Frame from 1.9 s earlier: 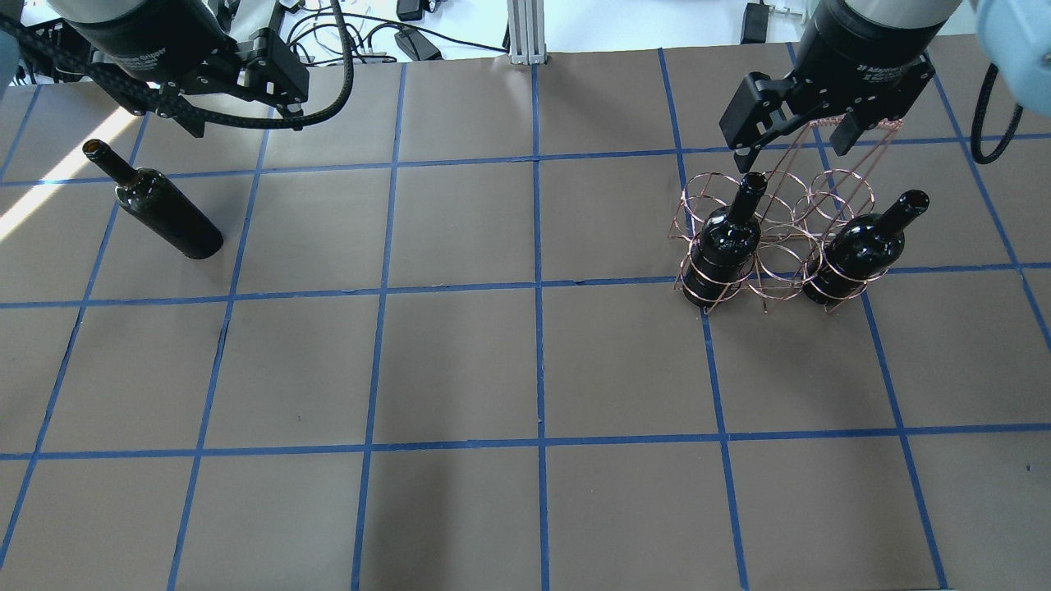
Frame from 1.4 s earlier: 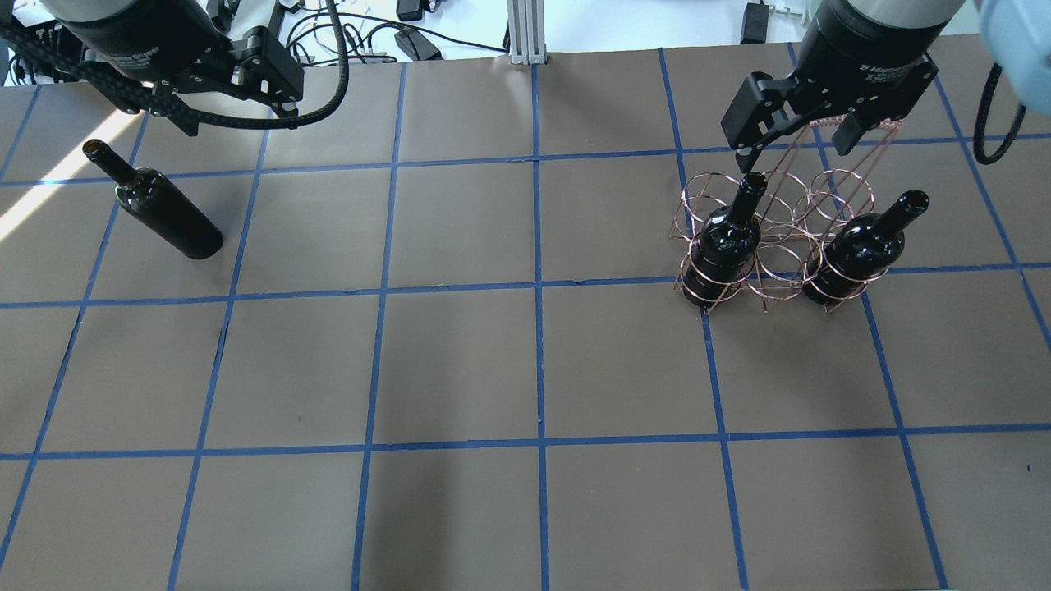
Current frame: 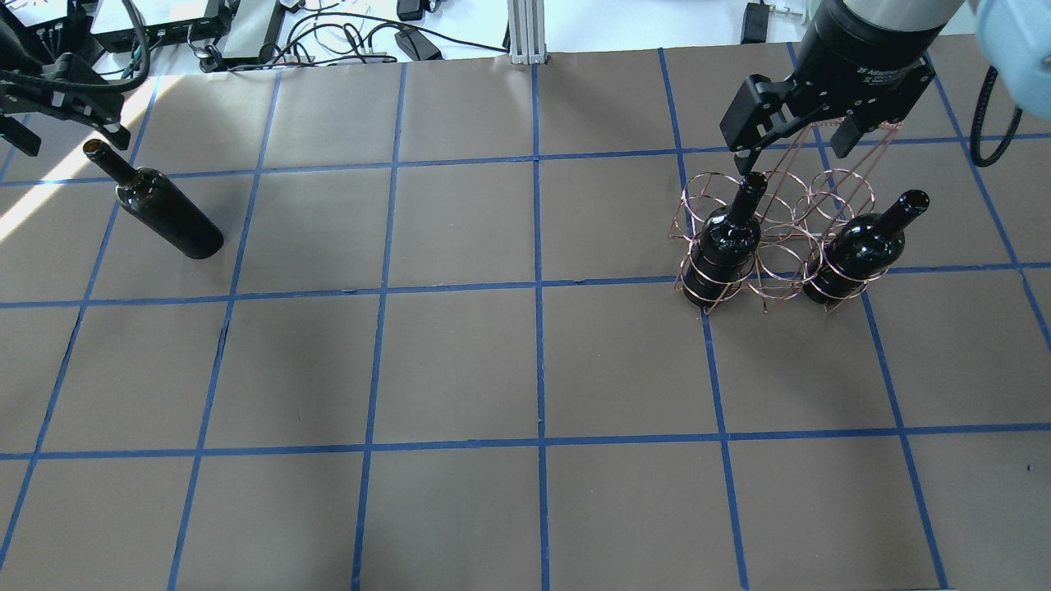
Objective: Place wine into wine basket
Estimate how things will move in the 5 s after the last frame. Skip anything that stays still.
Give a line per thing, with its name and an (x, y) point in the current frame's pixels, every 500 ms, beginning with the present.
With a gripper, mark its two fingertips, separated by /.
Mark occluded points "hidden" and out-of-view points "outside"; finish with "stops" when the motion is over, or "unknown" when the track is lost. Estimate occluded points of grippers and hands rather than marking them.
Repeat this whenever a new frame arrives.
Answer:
dark wine bottle: (163, 207) (163, 207) (163, 207) (163, 207) (161, 207) (159, 207) (152, 202) (144, 197) (139, 190) (171, 185) (229, 186)
robot's left gripper: (41, 150)/(124, 143) (45, 147)/(113, 152) (70, 159)/(131, 164) (89, 162)/(147, 166) (93, 163)/(149, 167) (109, 165)/(135, 167) (105, 159)/(126, 161) (95, 153)/(116, 155) (82, 143)/(104, 145) (115, 135)/(138, 138) (177, 133)/(201, 133)

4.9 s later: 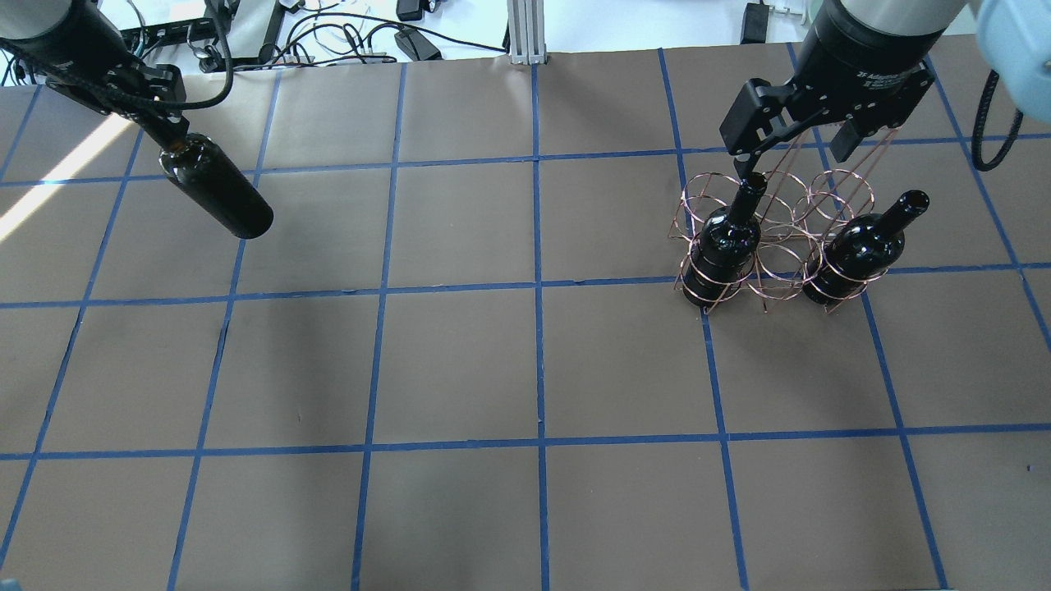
dark wine bottle: (210, 181) (285, 208) (387, 268) (468, 322) (470, 337) stops
robot's left gripper: (158, 130)/(182, 131) (239, 159)/(263, 156) (359, 220)/(384, 215) (446, 281)/(472, 276) (447, 296)/(473, 292) (450, 299)/(475, 295) (451, 300)/(477, 296) (423, 285)/(487, 275) (345, 188)/(426, 167) (252, 144)/(342, 129) (212, 143)/(302, 137)
robot's right gripper: (743, 170)/(833, 156) (745, 170)/(835, 155) (745, 170)/(835, 155) (745, 170)/(835, 155) (745, 170)/(835, 155) (745, 170)/(835, 155) (745, 170)/(835, 155) (745, 170)/(835, 155) (748, 168)/(839, 153) (763, 161)/(863, 142) (725, 173)/(822, 159)

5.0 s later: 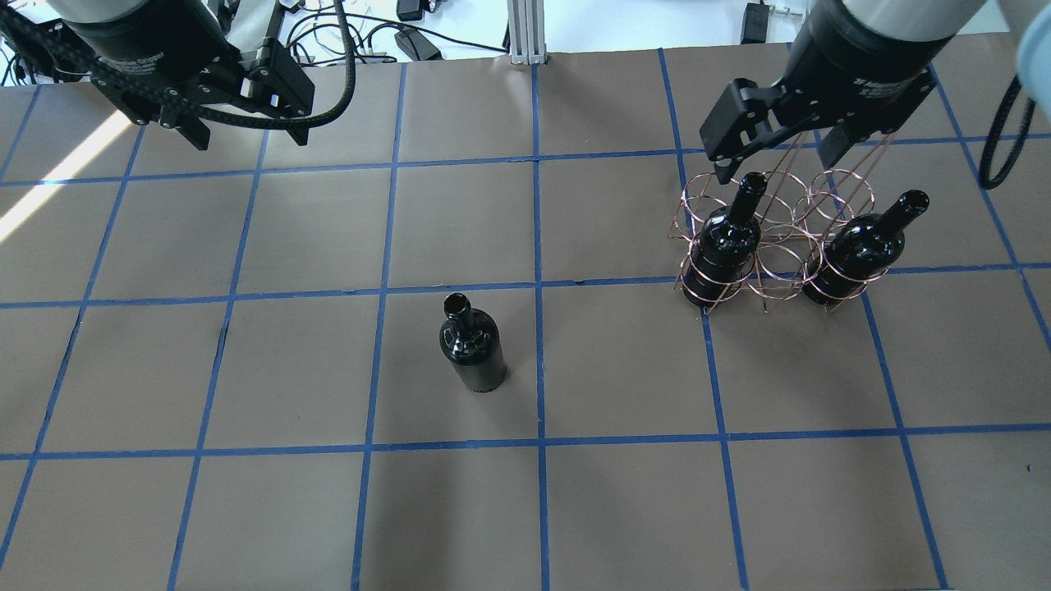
robot's left gripper: (212, 143)/(302, 137) (202, 147)/(294, 143) (200, 155)/(293, 150) (195, 158)/(289, 154) (190, 160)/(284, 157) (188, 163)/(283, 160) (189, 166)/(284, 163) (188, 171)/(283, 168) stops
robot's right gripper: (724, 174)/(821, 159) (606, 215)/(702, 210) (542, 241)/(637, 232) (522, 255)/(616, 245) (523, 266)/(616, 256) (526, 277)/(618, 266) (528, 278)/(620, 267) (528, 279)/(620, 268) (532, 281)/(624, 269) (541, 291)/(631, 279) (541, 292)/(631, 280)

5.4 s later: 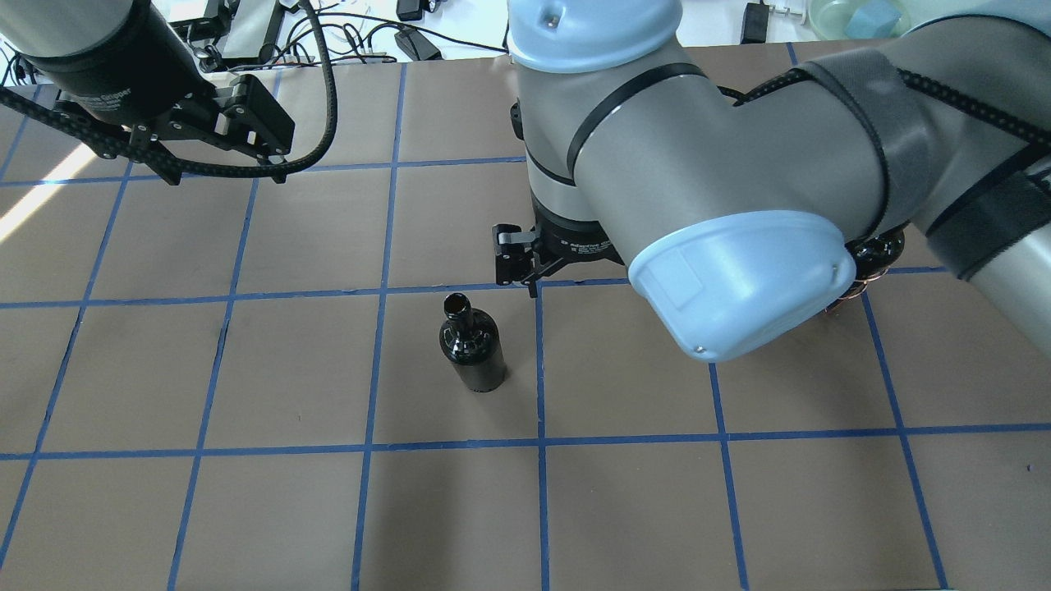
robot's right gripper: (537, 288)/(627, 276) (527, 284)/(615, 280) (501, 290)/(587, 291) (453, 287)/(535, 293) (432, 284)/(512, 289) (433, 298)/(508, 302) (435, 313)/(494, 314) (436, 313)/(491, 314) (444, 319)/(491, 320) (455, 324)/(486, 324) (462, 330)/(488, 330)

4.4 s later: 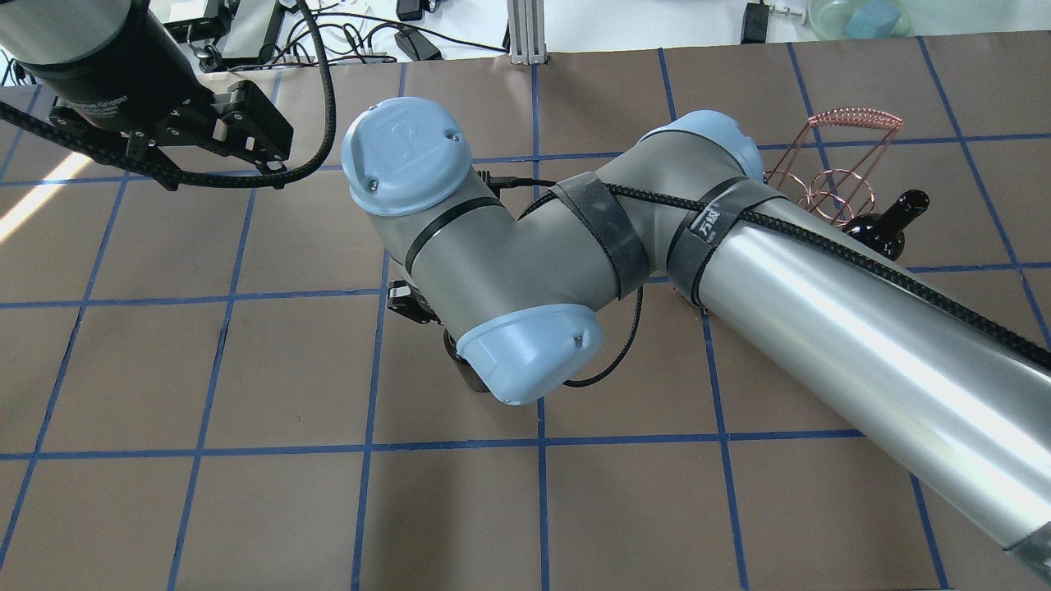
dark wine bottle: (476, 345) (480, 351) (481, 348) (486, 338) (529, 316) (638, 286) (732, 260) (821, 233) (826, 206) stops
robot's right gripper: (453, 324)/(487, 324) (462, 329)/(488, 330) (462, 325)/(489, 326) (465, 314)/(492, 315) (499, 297)/(527, 298) (629, 246)/(660, 245) (808, 232)/(842, 226) (841, 181)/(874, 177) (851, 156)/(882, 153) stops

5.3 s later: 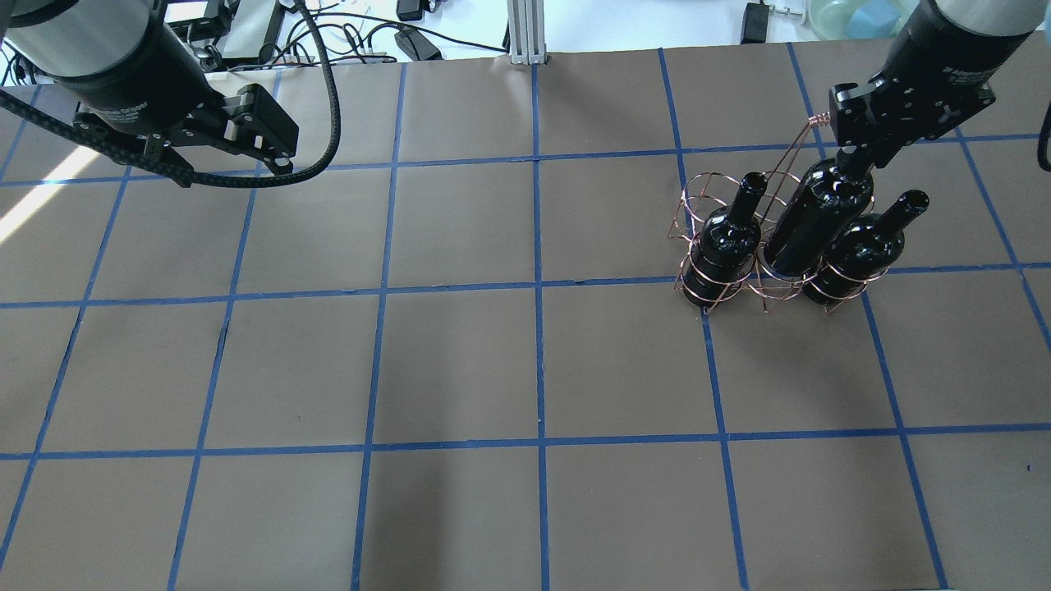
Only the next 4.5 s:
dark wine bottle: (823, 212) (820, 214) (815, 219) (806, 229) (798, 242) (794, 249) stops
robot's left gripper: (194, 179)/(285, 174) (189, 166)/(281, 161) (188, 168)/(280, 163) (211, 143)/(297, 127) (185, 124)/(272, 119) (163, 107)/(252, 106) (180, 125)/(265, 124) (182, 134)/(268, 134) (221, 180)/(302, 182) (230, 187)/(310, 190)
robot's right gripper: (847, 162)/(877, 160) (845, 165)/(875, 163) (841, 169)/(871, 167) (832, 183)/(860, 181) (819, 203)/(846, 201) (814, 215)/(840, 214) (808, 223)/(843, 221) (791, 195)/(862, 194) (738, 173)/(827, 173) (744, 159)/(842, 158)

